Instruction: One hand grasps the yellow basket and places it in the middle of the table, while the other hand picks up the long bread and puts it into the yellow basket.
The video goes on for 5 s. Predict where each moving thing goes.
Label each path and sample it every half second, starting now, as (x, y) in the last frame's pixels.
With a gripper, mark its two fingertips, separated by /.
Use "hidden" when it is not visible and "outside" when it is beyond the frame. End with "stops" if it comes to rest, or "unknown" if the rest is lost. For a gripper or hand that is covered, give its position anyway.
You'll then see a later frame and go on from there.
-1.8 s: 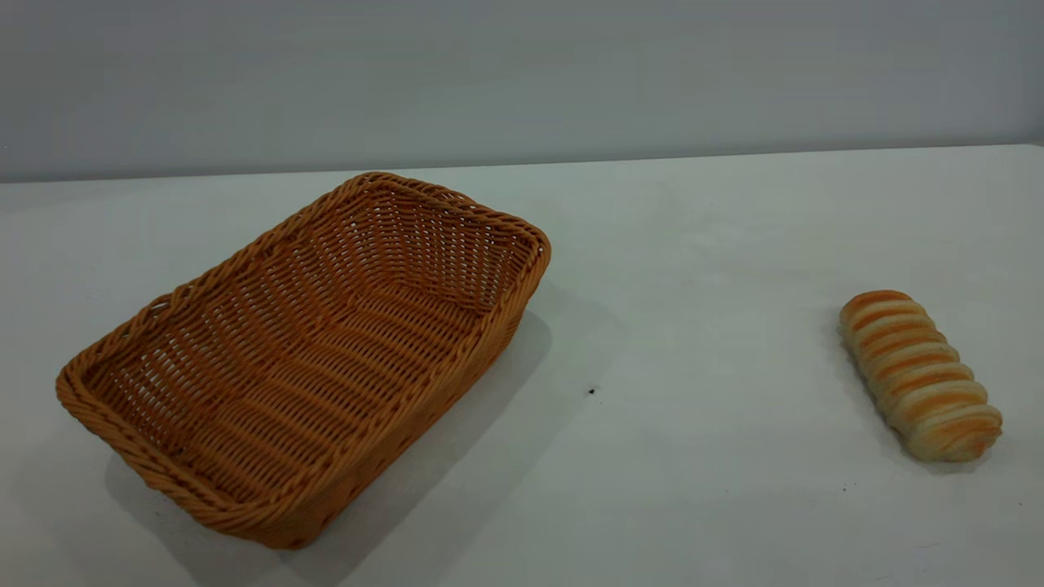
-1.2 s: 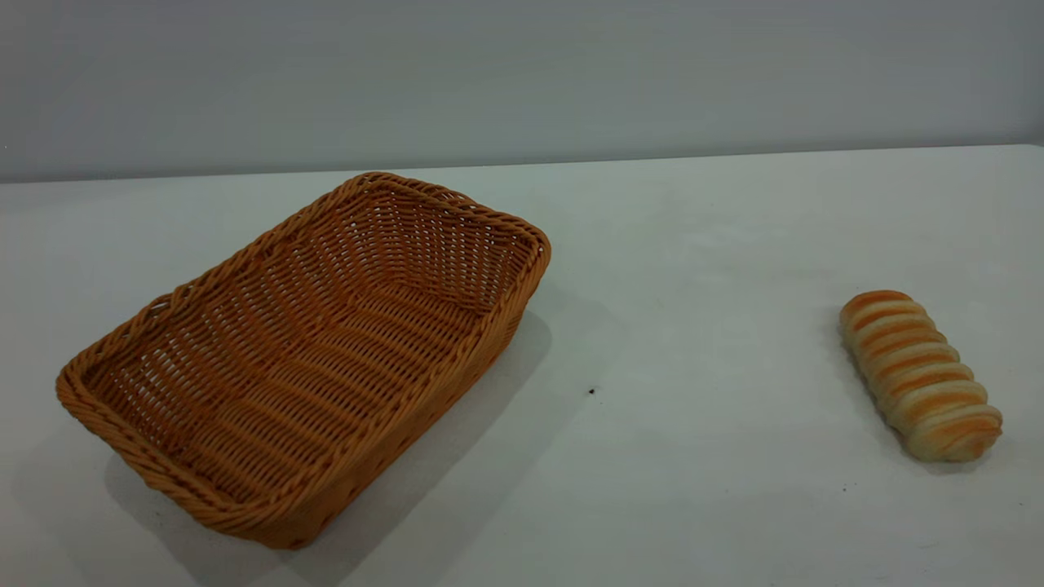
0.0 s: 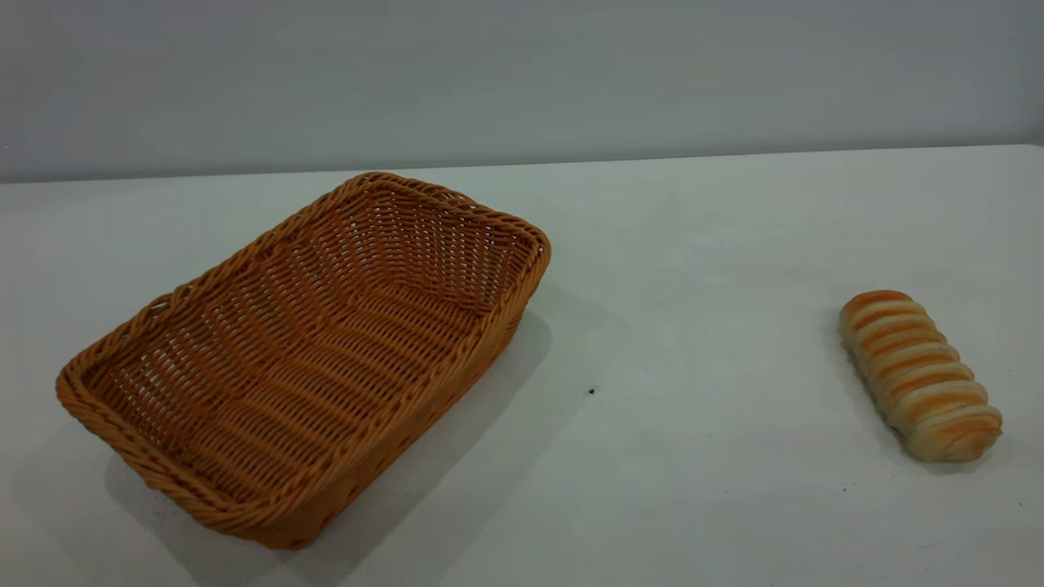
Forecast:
yellow-brown wicker basket: (310, 359) (310, 359) (310, 359) (310, 359) (310, 359) (310, 359) (316, 359) (344, 359) (371, 359) (399, 327) (433, 355)
robot's left gripper: outside outside outside outside outside/(73, 360) (27, 462)/(117, 424) (90, 476)/(168, 436) (122, 475)/(193, 438) (169, 448)/(184, 440) (193, 341)/(207, 335) (240, 388)/(252, 383)

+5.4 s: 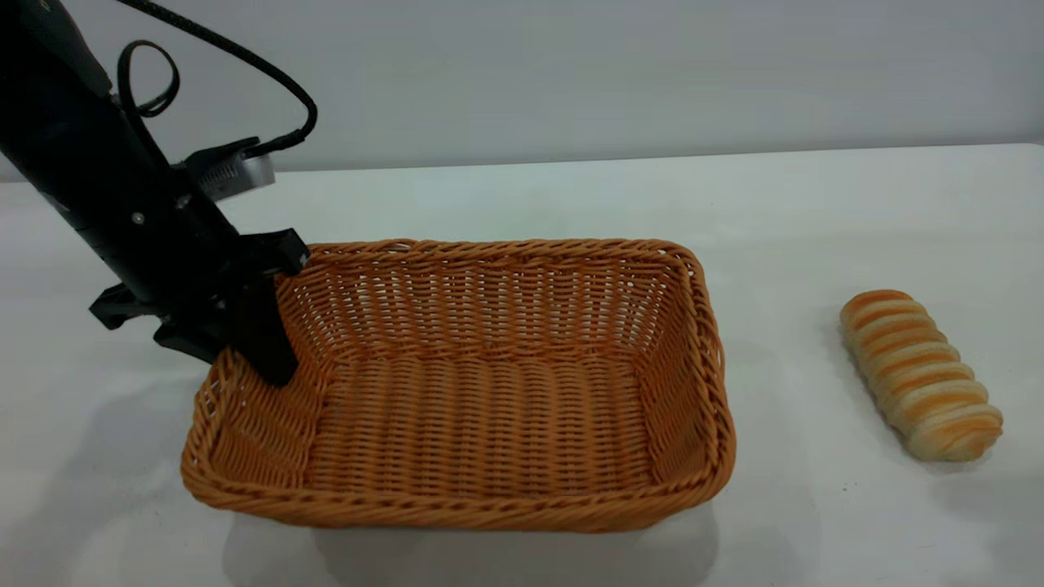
long striped bread: (918, 375) (918, 375) (918, 375) (918, 375) (918, 375) (919, 376) (928, 310) (803, 213) (628, 223) (517, 351) (536, 397)
robot's left gripper: (270, 380)/(286, 376) (245, 353)/(314, 341) (226, 231)/(286, 218) outside outside outside outside outside stops
robot's right gripper: outside (1035, 265)/outside (930, 311)/(1015, 296) (900, 367)/(972, 349) (920, 390)/(982, 380) (935, 399)/(947, 397) (940, 354)/(947, 352) (893, 168)/(901, 166) (597, 248)/(603, 245) (510, 376)/(530, 360) (501, 346)/(553, 298)

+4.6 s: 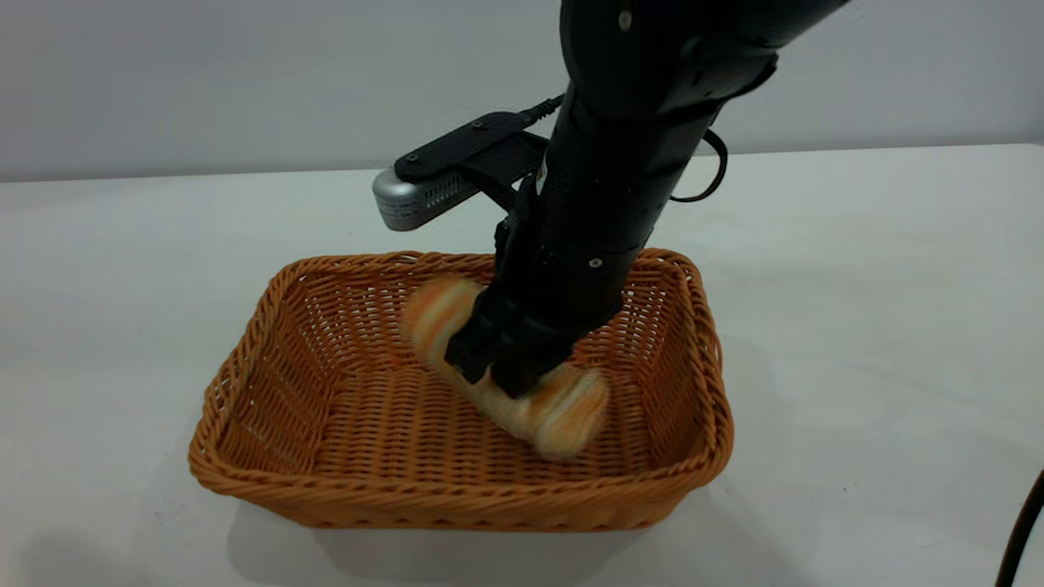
long striped bread: (504, 367) (540, 401) stops
robot's right gripper: (506, 381)/(535, 358) (511, 325)/(562, 279) (698, 122)/(741, 95) outside outside outside outside outside outside outside outside

